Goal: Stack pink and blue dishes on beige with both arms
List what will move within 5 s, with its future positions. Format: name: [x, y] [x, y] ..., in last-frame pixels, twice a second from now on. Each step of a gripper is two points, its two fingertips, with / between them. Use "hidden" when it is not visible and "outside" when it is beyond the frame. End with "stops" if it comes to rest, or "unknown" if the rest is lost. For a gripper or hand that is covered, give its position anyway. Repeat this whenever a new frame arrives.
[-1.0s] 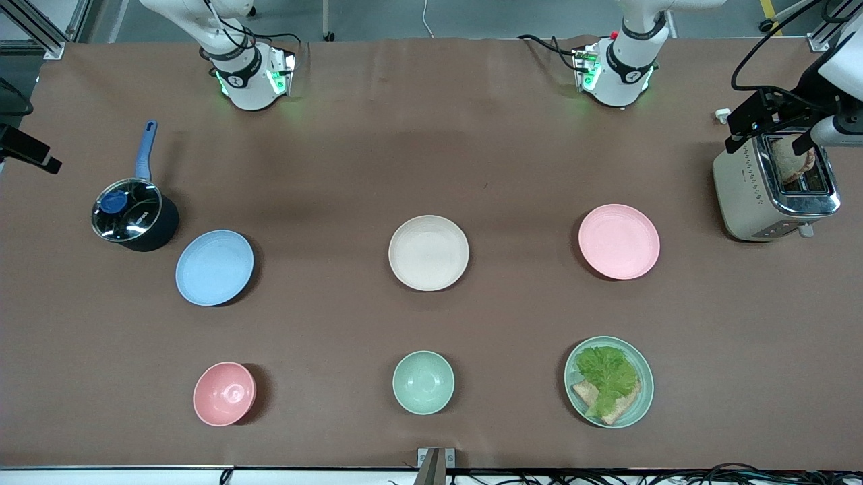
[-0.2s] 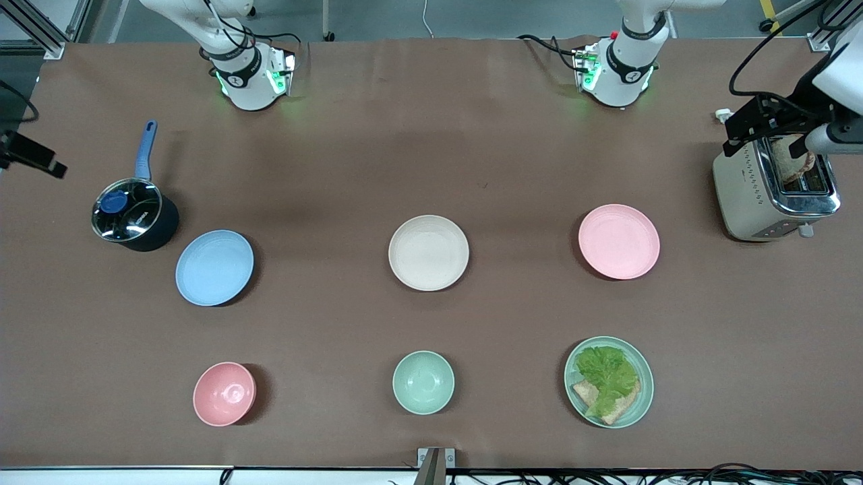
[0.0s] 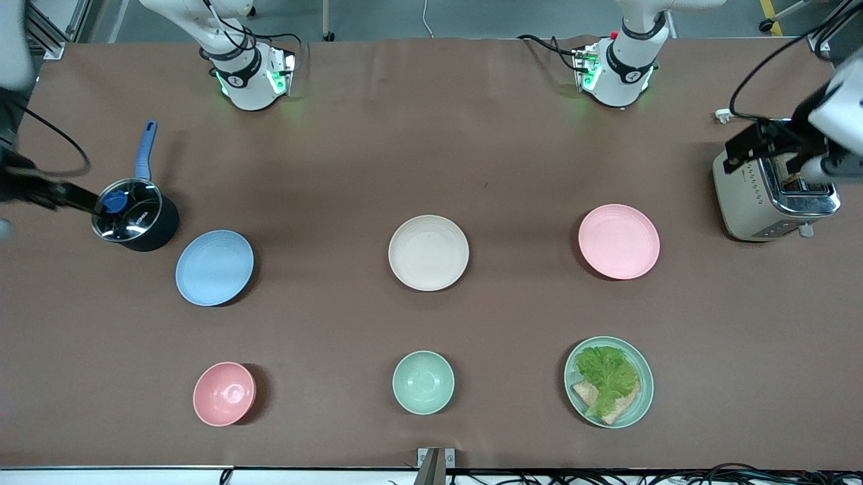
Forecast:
blue plate: [214, 268] [214, 268] [214, 268] [215, 268] [219, 268] [211, 265] [191, 257] [241, 258] [288, 262] [344, 255] [405, 241]
pink plate: [619, 241] [619, 241] [619, 241] [619, 241] [617, 243] [592, 242] [521, 237] [465, 248] [435, 251] stops
robot's left gripper: [727, 168]/[786, 169] [712, 228]/[757, 234] [666, 245]/[702, 255] [648, 246]/[673, 252] [648, 246]/[658, 248] [645, 254]/[646, 254] [553, 238]/[555, 239] [495, 246]/[497, 246] [463, 243]/[468, 243] [470, 249]/[502, 249] [571, 252]/[617, 254]
robot's right gripper: [56, 203]/[101, 210] [143, 251]/[177, 251] [161, 263]/[186, 260] [174, 267]/[194, 265] [186, 268]/[193, 267] [181, 264]/[182, 264] [150, 251]/[152, 251] [203, 247]/[206, 248] [249, 251]/[251, 252] [310, 242]/[312, 243] [369, 230]/[372, 230]

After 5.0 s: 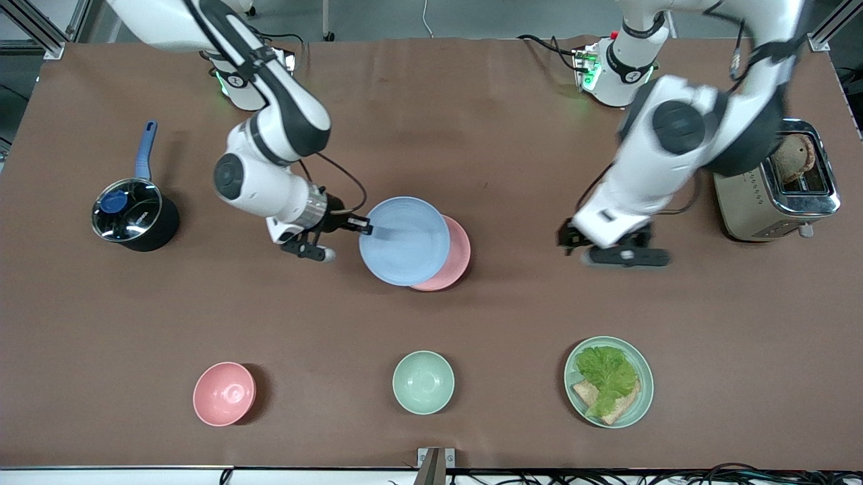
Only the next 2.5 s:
blue plate: [405, 241] [419, 245] [422, 247] stops
robot's left gripper: [565, 253]/[611, 255] [680, 206]/[736, 208] [729, 142]/[792, 145] [722, 163]/[782, 165] [728, 169]/[789, 171] [729, 165]/[790, 166]
robot's right gripper: [367, 230]/[369, 231] [385, 234]/[387, 235] [376, 234]/[395, 237] [231, 214]/[271, 221] [73, 188]/[120, 203] [31, 167]/[84, 178]

